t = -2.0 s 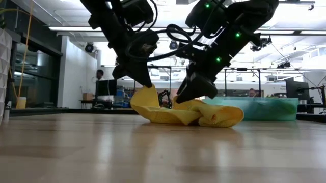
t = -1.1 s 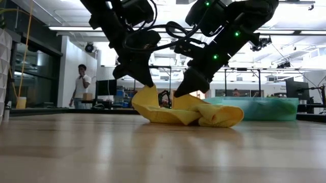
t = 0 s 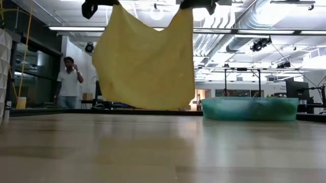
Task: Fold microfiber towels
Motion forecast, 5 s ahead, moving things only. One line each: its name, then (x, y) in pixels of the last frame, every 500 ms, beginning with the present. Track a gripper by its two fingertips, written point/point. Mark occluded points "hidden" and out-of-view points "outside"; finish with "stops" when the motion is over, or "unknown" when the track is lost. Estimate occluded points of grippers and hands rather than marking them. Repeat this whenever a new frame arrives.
yellow microfiber towel: (146, 65) (155, 72) (155, 74) (154, 74) (149, 73) (140, 100) (143, 114) (145, 117) (145, 117) stops
robot's left gripper: (119, 5)/(119, 5) (122, 17)/(122, 17) (123, 19)/(123, 19) (111, 24)/(111, 24) outside (95, 63)/(95, 63) (109, 91)/(109, 91) (110, 96)/(111, 96) (110, 95)/(110, 95) (109, 78)/(111, 78) (87, 91)/(83, 88)
robot's right gripper: (181, 9)/(181, 9) (181, 10)/(181, 10) (182, 12)/(182, 12) (191, 10)/(191, 10) outside (188, 70)/(188, 70) (192, 94)/(192, 94) (194, 95)/(194, 95) (192, 95)/(198, 94) (189, 74)/(196, 77) (214, 75)/(210, 81)

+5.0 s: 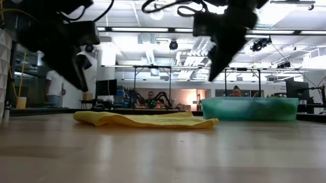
yellow microfiber towel: (145, 120) (145, 120) (147, 120) (152, 120) stops
robot's left gripper: (87, 91)/(83, 88) (76, 114)/(68, 114) (79, 123)/(78, 124) (127, 95)/(127, 95) (114, 87)/(113, 87) (104, 111)/(104, 109) (115, 108)/(121, 101) (112, 117)/(121, 108) (114, 111)/(122, 99) (117, 114)/(124, 104) (116, 108)/(116, 108)
robot's right gripper: (214, 75)/(210, 81) (216, 86)/(215, 91) (210, 83)/(210, 89) (201, 79)/(202, 85) (198, 79)/(201, 85) (197, 79)/(200, 84) (196, 78)/(199, 84) (195, 77)/(198, 83) stops

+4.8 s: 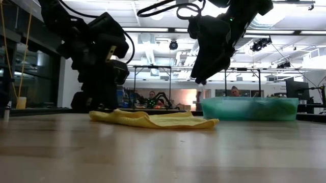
yellow microfiber towel: (153, 119) (153, 119) (153, 119) (153, 119) (153, 119) (154, 119) (154, 119) (154, 119) (154, 119) (152, 118) (146, 118)
robot's left gripper: (116, 108)/(116, 107) (116, 99)/(118, 96) (119, 91)/(117, 87) (128, 93)/(113, 100) (134, 103)/(121, 114) (136, 103)/(123, 113) (134, 108)/(127, 113) (134, 113)/(126, 121) (134, 111)/(132, 113) (132, 101)/(132, 101) (79, 99)/(79, 99)

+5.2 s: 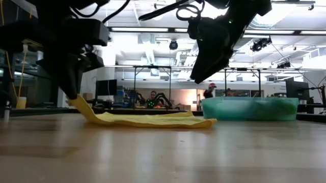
yellow microfiber towel: (144, 119) (142, 118) (141, 118) (140, 117) (141, 109) (147, 99) (154, 104) (155, 104) (154, 106) (152, 110) (148, 116)
robot's left gripper: (72, 99)/(72, 99) (71, 99)/(70, 99) (71, 100)/(70, 100) (71, 100)/(71, 99) (55, 98)/(55, 98) (92, 81)/(92, 81) (102, 94)/(102, 94) (108, 94)/(109, 94) (109, 93)/(109, 93) (109, 92)/(110, 92) (115, 83)/(118, 84)
robot's right gripper: (192, 79)/(196, 83) (237, 99)/(222, 102) (219, 124)/(205, 117) (212, 124)/(207, 121) (226, 101)/(226, 101) (203, 74)/(203, 74) (202, 84)/(202, 84) (203, 84)/(203, 84) (204, 95)/(204, 95) (201, 94)/(205, 95) (199, 85)/(205, 87)

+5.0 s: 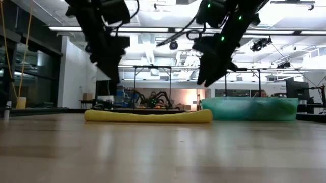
robot's left gripper: (115, 83)/(118, 84) (123, 76)/(123, 73) (99, 101)/(95, 101) (95, 114)/(90, 116) (97, 113)/(92, 116) (91, 116)/(86, 118) (87, 118)/(81, 120) (70, 121)/(70, 121) (84, 102)/(84, 102) (95, 102)/(96, 102) (96, 101)/(96, 101)
robot's right gripper: (199, 85)/(205, 87) (198, 77)/(199, 81) (197, 107)/(194, 105) (213, 121)/(207, 118) (211, 118)/(209, 117) (212, 122)/(205, 118) (210, 124)/(205, 121) (213, 120)/(212, 120) (209, 94)/(209, 94) (210, 106)/(210, 106) (208, 106)/(208, 106)

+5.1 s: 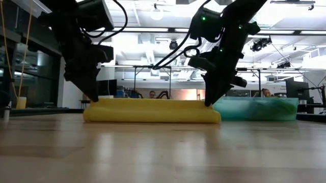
yellow microfiber towel: (152, 111) (153, 114) (153, 116) (153, 116) (152, 116) (152, 115) (155, 115) (173, 114) (185, 113) stops
robot's left gripper: (96, 101)/(96, 101) (93, 101)/(95, 102) (82, 93)/(84, 92) (69, 102)/(72, 100) (71, 104)/(75, 101) (78, 123)/(82, 122) (90, 122)/(94, 121) (93, 121)/(96, 119) (125, 107)/(128, 105) (132, 105)/(132, 105) (143, 123)/(143, 123)
robot's right gripper: (208, 106)/(208, 106) (204, 104)/(210, 105) (227, 91)/(236, 97) (211, 99)/(221, 108) (207, 113)/(217, 121) (199, 114)/(209, 123) (196, 112)/(206, 121) (214, 107)/(214, 107) (245, 85)/(245, 85) (228, 80)/(228, 80) (193, 97)/(193, 97)

